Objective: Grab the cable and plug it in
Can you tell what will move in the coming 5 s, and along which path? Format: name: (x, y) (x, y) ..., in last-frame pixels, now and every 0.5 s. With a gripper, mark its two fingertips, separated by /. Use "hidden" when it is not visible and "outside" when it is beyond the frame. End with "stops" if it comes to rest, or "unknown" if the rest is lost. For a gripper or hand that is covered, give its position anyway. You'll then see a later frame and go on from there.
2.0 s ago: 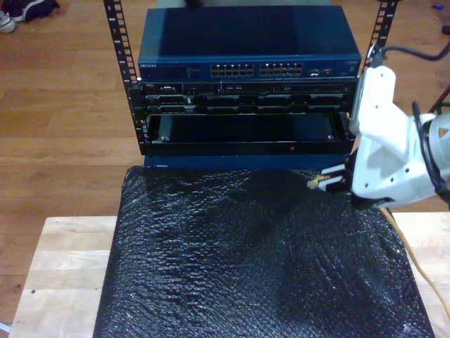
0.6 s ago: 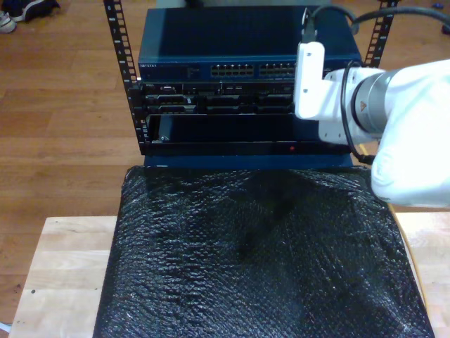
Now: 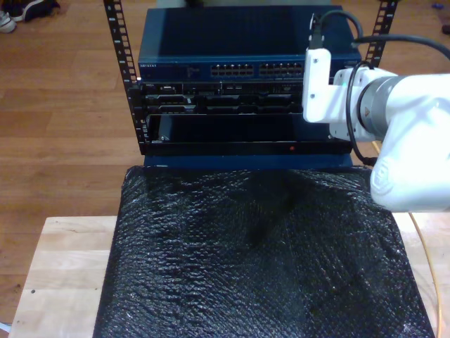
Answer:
yellow ethernet cable: (401, 193) (401, 189) (396, 191) (391, 190) (390, 193) (384, 188) (381, 185) (377, 184) (375, 183) (376, 185) (375, 187)
robot's right gripper: (331, 107)/(331, 101) (329, 94)/(330, 88) (313, 105)/(313, 99) (310, 98)/(309, 92) (311, 101)/(310, 95) (303, 85)/(303, 79) (299, 88)/(300, 83) (307, 82)/(308, 78) (307, 80)/(309, 76) (319, 80)/(320, 76) (311, 86)/(312, 82)

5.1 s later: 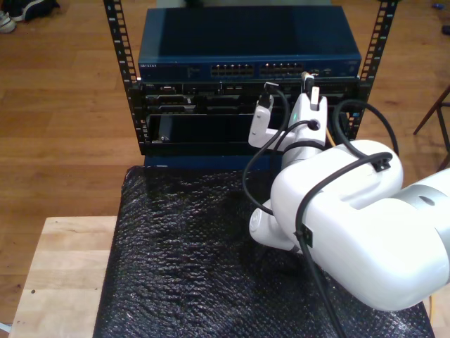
yellow ethernet cable: (375, 187) (372, 186) (371, 185) (371, 184) (372, 183) (371, 182) stops
robot's right gripper: (310, 86)/(311, 83) (305, 85)/(306, 81) (305, 83)/(306, 79) (305, 82)/(306, 78) (307, 79)/(308, 75) (306, 79)/(307, 75) (305, 79)/(306, 76) (305, 81)/(305, 77) (304, 76)/(304, 72) stops

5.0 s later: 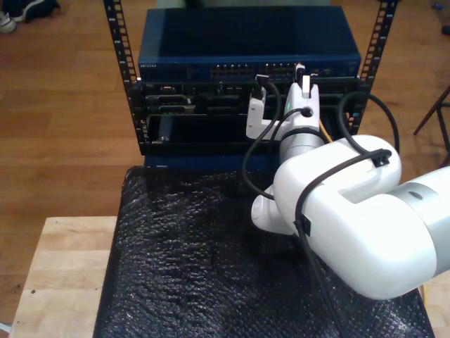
robot's right gripper: (300, 77)/(301, 73) (300, 80)/(301, 74) (302, 81)/(304, 72) (311, 84)/(314, 68) (342, 103)/(346, 65) (407, 130)/(402, 82) outside outside outside outside outside

